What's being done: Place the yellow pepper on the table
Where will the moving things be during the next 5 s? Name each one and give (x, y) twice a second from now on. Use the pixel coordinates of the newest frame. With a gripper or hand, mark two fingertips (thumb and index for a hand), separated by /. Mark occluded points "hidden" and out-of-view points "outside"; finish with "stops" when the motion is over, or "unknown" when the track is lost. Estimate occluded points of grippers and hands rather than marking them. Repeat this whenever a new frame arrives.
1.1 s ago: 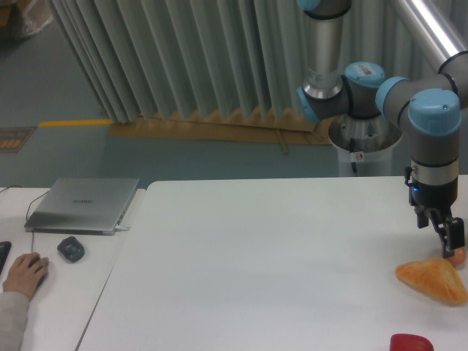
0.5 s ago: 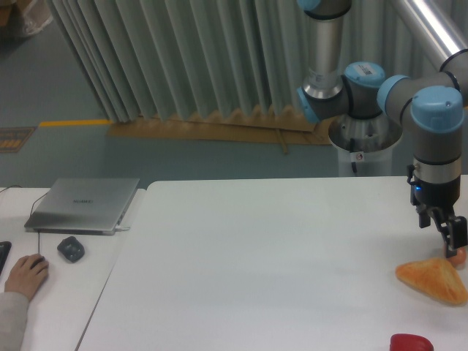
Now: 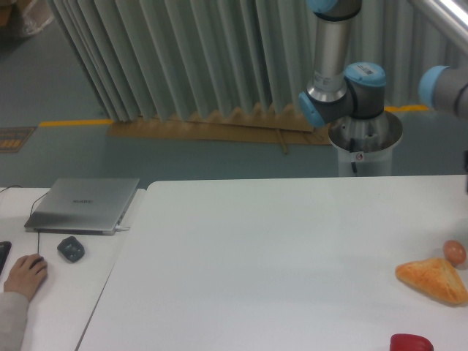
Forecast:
human hand: (16, 262)/(34, 254) (17, 260)/(35, 252) outside outside outside outside outside outside (6, 265)/(24, 253) (16, 263)/(36, 255) (16, 263)/(35, 255)

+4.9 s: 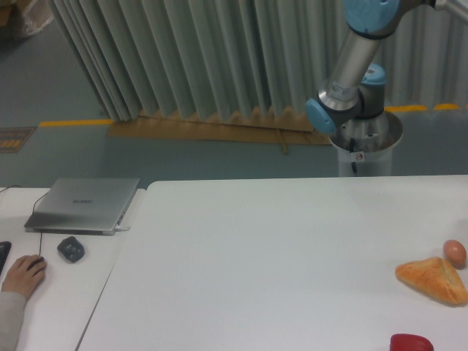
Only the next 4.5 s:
yellow bell pepper: hidden hidden (459, 228) (424, 246) (392, 262) (385, 272) (387, 283) (389, 287) stops
gripper: outside outside outside/(465, 221) (440, 251)/(421, 237) (400, 270)/(381, 257) (399, 279)/(381, 266) (405, 288)/(386, 274) (405, 290)/(387, 277) (413, 293)/(382, 271) (402, 273)/(373, 251)

